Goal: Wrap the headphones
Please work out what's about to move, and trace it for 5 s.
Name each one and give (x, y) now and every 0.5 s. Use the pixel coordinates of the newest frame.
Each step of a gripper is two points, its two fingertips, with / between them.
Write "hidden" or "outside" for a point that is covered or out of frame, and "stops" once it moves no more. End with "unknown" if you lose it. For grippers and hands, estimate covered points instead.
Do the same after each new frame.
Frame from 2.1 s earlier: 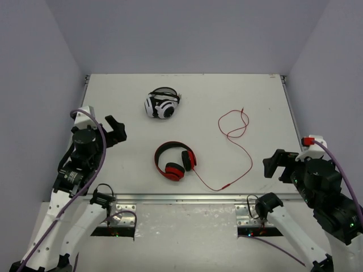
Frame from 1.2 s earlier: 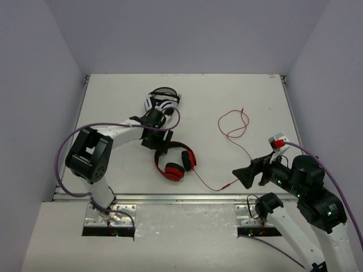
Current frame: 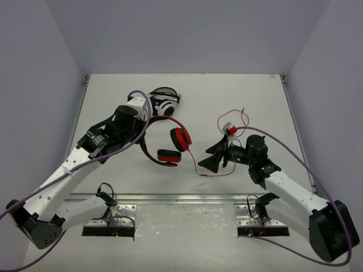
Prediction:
red headphones: (166, 141) (162, 129) (157, 120) (155, 118) (162, 135) (181, 156) (188, 165) (189, 163) (188, 153) (179, 121) (175, 99)
red headphone cable: (225, 142) (223, 140) (222, 139) (220, 138) (221, 134) (227, 137) (227, 136) (224, 135) (219, 136) (212, 130) (202, 127)
robot's left gripper: (143, 132)/(144, 132) (139, 121)/(139, 121) (130, 115)/(130, 115) (125, 113)/(126, 113) (142, 127)/(143, 127) (166, 141)/(166, 141) (172, 147)/(172, 147) (172, 144)/(173, 144) (172, 130)/(172, 130) (156, 107)/(157, 107) (152, 87)/(153, 87)
robot's right gripper: (198, 163)/(205, 152) (188, 172)/(189, 166) (195, 173)/(195, 170) (198, 169)/(198, 169) (213, 141)/(213, 141) (214, 133)/(214, 133) (213, 127)/(213, 127) (197, 132)/(197, 131) (179, 140)/(180, 139) (176, 147)/(176, 147) (174, 160)/(174, 160)

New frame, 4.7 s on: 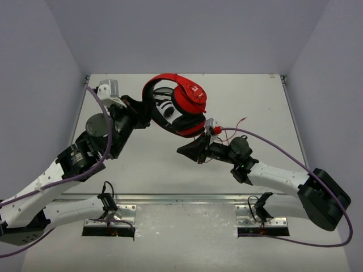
red headphones: (175, 105) (176, 95) (176, 115) (176, 148) (192, 161) (190, 153) (188, 152) (186, 134) (190, 94) (180, 91) (170, 114)
red headphone cable: (209, 126) (197, 127) (194, 136) (193, 147) (205, 145) (209, 138) (210, 138) (203, 131) (193, 114) (183, 117) (182, 133)
robot's left gripper: (152, 101)/(153, 101) (151, 87)/(152, 87) (147, 116)/(147, 116) (152, 144)/(152, 144) (172, 149)/(172, 149) (168, 141)/(168, 141) (164, 140)/(165, 140) (163, 123)/(163, 123) (161, 90)/(162, 90) (143, 77)/(144, 76) (142, 121)/(143, 121)
robot's right gripper: (177, 150)/(177, 150) (174, 160)/(174, 160) (169, 156)/(169, 156) (188, 149)/(188, 149) (207, 120)/(207, 120) (217, 115)/(217, 115) (218, 115)/(218, 115) (191, 128)/(191, 127) (176, 136)/(176, 136) (171, 158)/(171, 158) (174, 148)/(174, 148)

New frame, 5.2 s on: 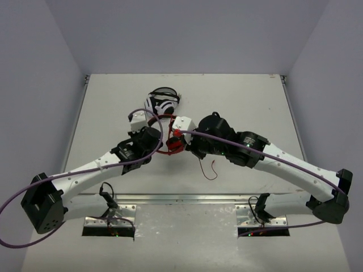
red headphones: (168, 135) (184, 146) (189, 149) (189, 154) (185, 139) (172, 112) (177, 103) (175, 111) (178, 134) (185, 149) (188, 157)
red headphone cable: (187, 144) (192, 147) (194, 147) (193, 150) (184, 135) (174, 112) (180, 105) (179, 113) (180, 134) (188, 150) (190, 159)
robot's left gripper: (145, 135)/(146, 135) (163, 140)/(163, 140) (167, 140)/(167, 141) (168, 135)/(169, 135) (161, 120)/(162, 120) (143, 104)/(144, 104) (146, 100)/(148, 100) (146, 105)/(147, 104) (151, 128)/(151, 128) (166, 137)/(167, 138) (169, 145)/(169, 145)
robot's right gripper: (185, 147)/(185, 147) (197, 126)/(197, 126) (204, 124)/(204, 124) (193, 132)/(194, 131) (179, 131)/(180, 129) (178, 137)/(178, 137) (168, 159)/(168, 159) (163, 159)/(163, 159) (173, 161)/(173, 161) (186, 169)/(186, 169) (194, 171)/(194, 171)

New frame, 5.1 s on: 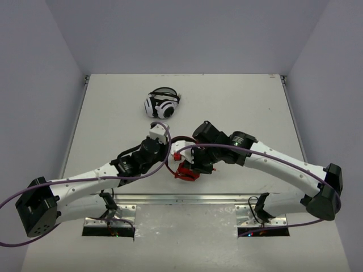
robot's right gripper: (193, 172)/(193, 172) (189, 168)/(189, 168) (186, 155)/(186, 155) (194, 150)/(194, 149) (196, 148)/(197, 147) (196, 150)/(198, 148) (196, 145)/(205, 138) (198, 141)/(207, 135) (201, 139)/(212, 138) (197, 149)/(207, 152) (194, 148)/(200, 151)

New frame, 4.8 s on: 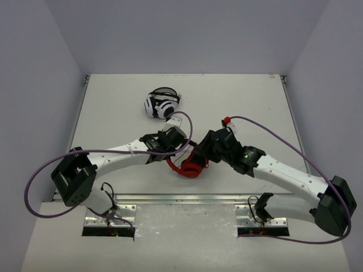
red headphones: (187, 158) (188, 158) (188, 158) (187, 155) (187, 152) (185, 156) (184, 160) (186, 160) (199, 155) (211, 160) (213, 162)
red headphone cable: (188, 157) (189, 157) (189, 156) (189, 153) (189, 151) (187, 154) (186, 158) (188, 158) (202, 155) (211, 159) (213, 160)
robot's left gripper: (167, 147)/(168, 147) (168, 146)/(169, 146) (167, 148)/(168, 148) (166, 147)/(166, 147) (165, 144)/(166, 144) (163, 145)/(164, 145) (165, 148)/(165, 148) (166, 148)/(166, 148) (186, 137)/(187, 138) (204, 145)/(205, 145) (204, 140)/(210, 147)
robot's right gripper: (195, 148)/(202, 152) (196, 149)/(199, 150) (197, 146)/(197, 146) (204, 141)/(204, 141) (199, 138)/(199, 138) (194, 139)/(195, 140) (192, 138)/(197, 140) (199, 111)/(214, 119) (213, 131)/(229, 132) (222, 147)/(238, 144) (225, 150)/(242, 148)

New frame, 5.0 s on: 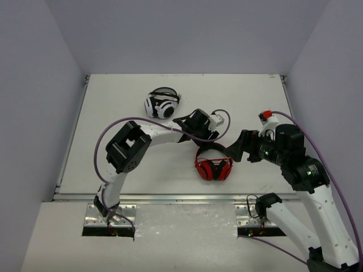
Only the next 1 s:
robot's left gripper: (204, 140)/(210, 147) (184, 109)/(202, 116) (111, 127)/(134, 119)
robot's right gripper: (225, 150)/(242, 148) (238, 144)/(260, 144) (259, 147)/(284, 147)

